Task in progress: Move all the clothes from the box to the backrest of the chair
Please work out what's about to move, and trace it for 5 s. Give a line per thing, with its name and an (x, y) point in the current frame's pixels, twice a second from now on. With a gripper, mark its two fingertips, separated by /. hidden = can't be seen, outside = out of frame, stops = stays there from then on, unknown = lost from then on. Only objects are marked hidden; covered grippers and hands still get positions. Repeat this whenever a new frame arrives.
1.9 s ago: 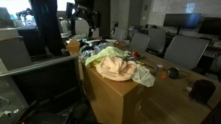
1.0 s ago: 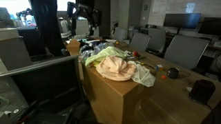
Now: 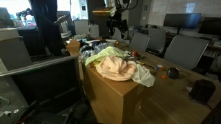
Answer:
peach cloth: (116, 69) (116, 69) (116, 69) (116, 69) (116, 69) (116, 69) (116, 70) (116, 68) (103, 62) (86, 56) (70, 51)
gripper: (122, 37)/(112, 35) (128, 51)/(119, 48) (119, 55)/(112, 50) (113, 60)/(108, 54) (111, 65)/(106, 59) (110, 66)/(106, 61) (109, 63)/(108, 63) (112, 55)/(112, 54) (105, 42)/(104, 41) (78, 29)/(77, 28) (55, 23)/(53, 22)

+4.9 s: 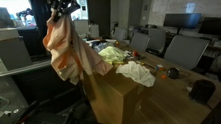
peach cloth: (71, 51) (65, 55) (60, 58) (49, 58) (46, 58) (41, 58) (40, 59) (41, 63) (43, 68) (43, 70) (43, 72)
gripper: (57, 24)/(55, 23) (47, 20)/(44, 20) (41, 19)/(39, 19) (40, 24)/(38, 24) (36, 26)/(34, 26) (28, 27)/(26, 27) (34, 28)/(33, 28) (41, 34)/(39, 33) (44, 49)/(43, 49) (46, 53)/(45, 53) (54, 51)/(46, 53)

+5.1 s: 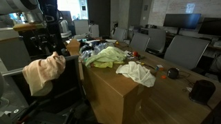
white cloth: (137, 73) (137, 73) (137, 73) (137, 73) (137, 73) (137, 73) (137, 74) (138, 73) (137, 72) (133, 65) (125, 58)
gripper: (56, 50)/(47, 52) (80, 44)/(69, 45) (112, 39)/(101, 39) (122, 44)/(114, 40) (124, 56)/(120, 49) (131, 64)/(128, 56) (133, 68)/(131, 62) (133, 72)/(132, 67) (133, 67)/(133, 65) (130, 54)/(130, 54) (124, 44)/(124, 44)

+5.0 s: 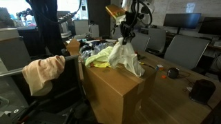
white cloth: (125, 58) (108, 54) (91, 50) (76, 49) (65, 53) (55, 55) (50, 56) (45, 56) (45, 58) (46, 64) (47, 64)
gripper: (124, 44)/(124, 44) (109, 36)/(109, 35) (90, 25)/(89, 24) (75, 25)/(74, 25) (63, 30)/(62, 29) (51, 33)/(50, 33) (45, 36)/(44, 36) (39, 32)/(38, 32) (38, 34)/(38, 34) (42, 37)/(36, 37) (58, 35)/(44, 35)

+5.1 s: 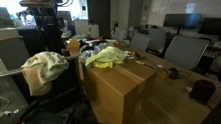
gripper: (62, 34)/(49, 35) (88, 29)/(77, 31) (92, 27)/(84, 31) (89, 32)/(80, 35) (91, 37)/(82, 37) (96, 44)/(88, 41) (96, 49)/(89, 45) (99, 53)/(91, 49) (103, 55)/(96, 51) (107, 58)/(100, 54) (108, 59)/(102, 55)

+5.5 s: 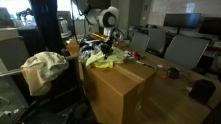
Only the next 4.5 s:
light green cloth: (107, 56) (108, 50) (109, 43) (111, 40) (113, 34) (114, 24) (103, 33) (89, 37) (70, 37) (58, 37)
yellow cloth: (106, 63) (106, 55) (106, 47) (107, 43) (108, 36) (108, 27) (98, 36) (85, 40) (67, 41) (56, 42)
pink and orange cloth: (104, 62) (104, 60) (104, 58) (106, 58) (109, 60) (111, 63) stops
gripper: (106, 58)/(104, 57) (107, 48)/(106, 48) (107, 35)/(106, 34) (107, 31)/(107, 30) (111, 19)/(110, 19) (108, 12)/(107, 11) (98, 22)/(97, 21) (83, 26)/(81, 25) (65, 26)/(63, 26) (52, 26)/(50, 26)

